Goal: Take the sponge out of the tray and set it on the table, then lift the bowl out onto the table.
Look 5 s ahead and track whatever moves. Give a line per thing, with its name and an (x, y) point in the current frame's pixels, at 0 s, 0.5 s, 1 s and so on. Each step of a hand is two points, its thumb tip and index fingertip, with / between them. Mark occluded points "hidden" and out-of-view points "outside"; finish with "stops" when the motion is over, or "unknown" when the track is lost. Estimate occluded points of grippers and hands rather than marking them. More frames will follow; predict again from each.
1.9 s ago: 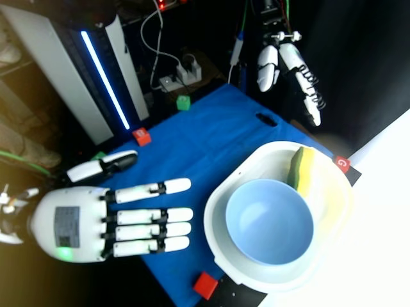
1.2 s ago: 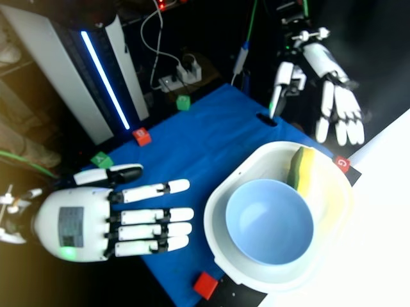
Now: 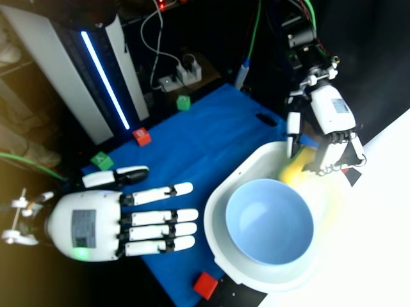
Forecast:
yellow and green sponge: (300, 168) (290, 134) (265, 102) (225, 107) (219, 118) stops
left robot hand: (147, 171)/(192, 187) (149, 169)/(193, 187) (151, 169)/(193, 186) (150, 169)/(192, 185) (150, 169)/(192, 186) (161, 165)/(208, 179) (176, 159)/(231, 167) (190, 153)/(254, 156) (208, 163)/(271, 173) (227, 178)/(283, 199) (228, 191)/(275, 209)
right robot hand: (290, 157)/(305, 169) (284, 118)/(296, 132) (263, 83)/(271, 97) (227, 90)/(229, 106) (220, 104)/(227, 125) (226, 106)/(247, 128) (235, 105)/(272, 125) (243, 104)/(296, 122) (244, 103)/(304, 120) stops

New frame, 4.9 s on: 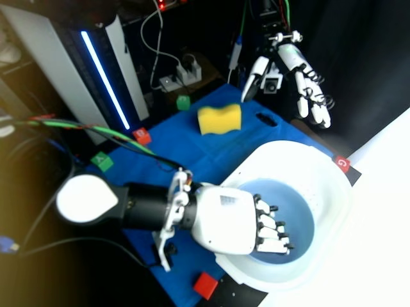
light blue bowl: (270, 222) (279, 227) (283, 230) (277, 227) (286, 231) (295, 239) (297, 242) (297, 242) (297, 242) (295, 244) (280, 257)
white perforated tray: (279, 217) (278, 217) (277, 216) (275, 215) (278, 217) (282, 221) (284, 223) (284, 223) (284, 223) (284, 223) (281, 230)
left robot hand: (227, 191)/(275, 210) (237, 193)/(272, 205) (244, 191)/(270, 194) (242, 178)/(268, 174) (240, 177)/(275, 179) (242, 176)/(285, 182) (238, 168)/(301, 171) (239, 171)/(318, 182) (247, 188)/(319, 215) (248, 198)/(299, 221) (249, 210)/(273, 226)

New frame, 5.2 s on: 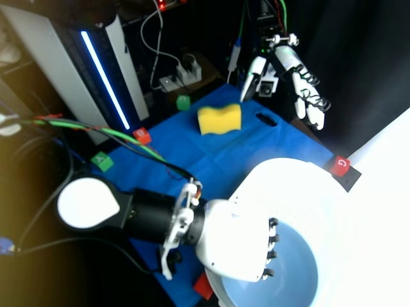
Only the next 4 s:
yellow and green sponge: (220, 120) (220, 120) (220, 120) (220, 120) (220, 120) (220, 120) (220, 116) (221, 112) (221, 110)
light blue bowl: (269, 266) (265, 265) (252, 258) (253, 258) (236, 210) (201, 159) (202, 150) (204, 140) (205, 134)
left robot hand: (248, 212)/(269, 226) (247, 209)/(269, 225) (251, 198)/(268, 211) (247, 195)/(264, 210) (232, 156)/(242, 166) (188, 120)/(200, 127) (172, 109)/(204, 120) (155, 98)/(208, 113) (145, 92)/(210, 109)
right robot hand: (241, 102)/(301, 118) (241, 102)/(300, 118) (238, 102)/(297, 120) (238, 102)/(297, 119) (238, 99)/(299, 117) (238, 96)/(299, 114) (239, 94)/(299, 111) (239, 92)/(299, 108) (239, 91)/(299, 106)

